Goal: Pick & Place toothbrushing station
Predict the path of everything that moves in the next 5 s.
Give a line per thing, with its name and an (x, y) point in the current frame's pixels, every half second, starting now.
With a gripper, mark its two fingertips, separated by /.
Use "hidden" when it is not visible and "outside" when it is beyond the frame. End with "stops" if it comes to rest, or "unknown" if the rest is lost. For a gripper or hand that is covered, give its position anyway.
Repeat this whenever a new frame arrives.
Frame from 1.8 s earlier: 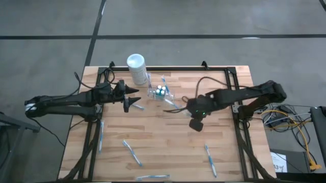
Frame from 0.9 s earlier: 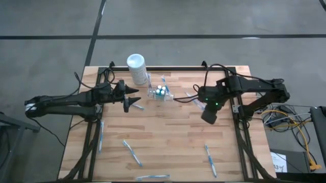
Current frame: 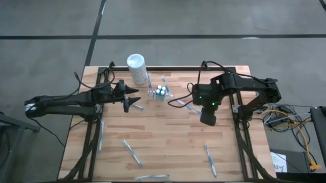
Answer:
wrapped blue and white toothbrush: (190, 107) (190, 110) (190, 110) (190, 110) (190, 110) (189, 110) (188, 111) (185, 112) (181, 113) (177, 113) (172, 112)
robot's left gripper: (139, 90)/(141, 97) (139, 90)/(141, 97) (139, 91)/(141, 96) (139, 89)/(141, 93) (147, 91)/(147, 99) (164, 97)/(163, 105) (173, 97)/(171, 105) (175, 97)/(172, 105) (175, 100)/(172, 108) (178, 102)/(175, 110) (179, 109)/(177, 116)
robot's right gripper: (204, 117)/(204, 117) (202, 119)/(202, 119) (202, 119)/(202, 119) (202, 119)/(202, 119) (202, 119)/(202, 119) (202, 119)/(202, 119) (202, 119)/(202, 119) (201, 115)/(201, 115) (201, 114)/(201, 114) (198, 111)/(198, 111) (195, 107)/(195, 107)

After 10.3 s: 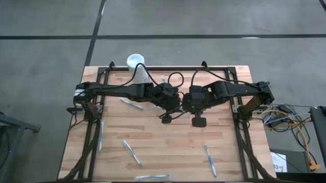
robot's right gripper: (190, 111)/(190, 111) (192, 110)/(192, 110) (192, 110)/(192, 110) (191, 110)/(191, 110) (191, 110)/(191, 110) (191, 110)/(191, 110) (191, 111)/(191, 110) (191, 112)/(191, 109) (192, 113)/(191, 108) (191, 113)/(191, 108) (194, 110)/(194, 105)

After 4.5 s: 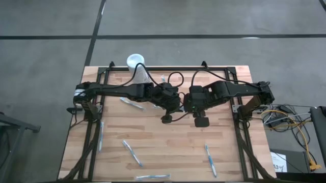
wrapped blue and white toothbrush: (169, 108) (173, 104) (177, 101) (173, 98) (170, 96) (167, 96) (167, 98) (167, 98) (166, 97) stops
robot's left gripper: (182, 110)/(182, 110) (184, 108)/(184, 108) (191, 101)/(191, 101) (186, 86)/(186, 87) (186, 89)/(186, 89) (176, 92)/(176, 93) (176, 95)/(176, 96) stops
robot's right gripper: (191, 113)/(191, 108) (194, 110)/(194, 105) (199, 106)/(199, 101) (193, 105)/(193, 101) (188, 108)/(187, 103) (186, 106)/(185, 100) (182, 107)/(181, 102) (183, 106)/(182, 101) (181, 94)/(182, 90) (174, 94)/(176, 90) (167, 93)/(168, 89)

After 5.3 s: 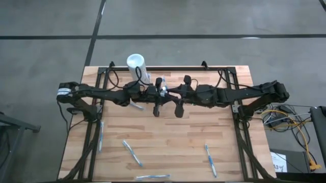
robot's right gripper: (165, 95)/(166, 91) (166, 100)/(167, 95) (165, 97)/(166, 92) (165, 99)/(166, 91) (160, 100)/(162, 91) (161, 95)/(163, 88) (161, 93)/(162, 90) (162, 93)/(162, 91) (162, 92)/(162, 90) (162, 92)/(162, 91) (170, 90)/(170, 89)

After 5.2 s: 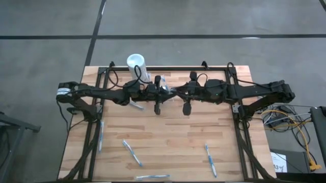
wrapped blue and white toothbrush: (166, 96) (166, 96) (167, 96) (167, 96) (167, 96) (167, 96) (168, 96) (168, 95) (166, 94) (162, 92) (165, 87)
robot's left gripper: (176, 95)/(176, 95) (176, 96)/(176, 98) (176, 98)/(176, 102) (176, 97)/(176, 102) (177, 94)/(177, 99) (176, 91)/(177, 97) (169, 89)/(170, 95) (159, 86)/(159, 92) (157, 87)/(158, 93) (158, 88)/(158, 93) (153, 80)/(154, 86)
robot's right gripper: (172, 88)/(172, 88) (172, 87)/(172, 87) (171, 88)/(171, 88) (171, 88)/(171, 88) (172, 88)/(172, 88) (172, 89)/(172, 89) (173, 89)/(173, 89) (173, 86)/(173, 86) (171, 88)/(171, 88) (167, 83)/(167, 83) (170, 78)/(170, 78)

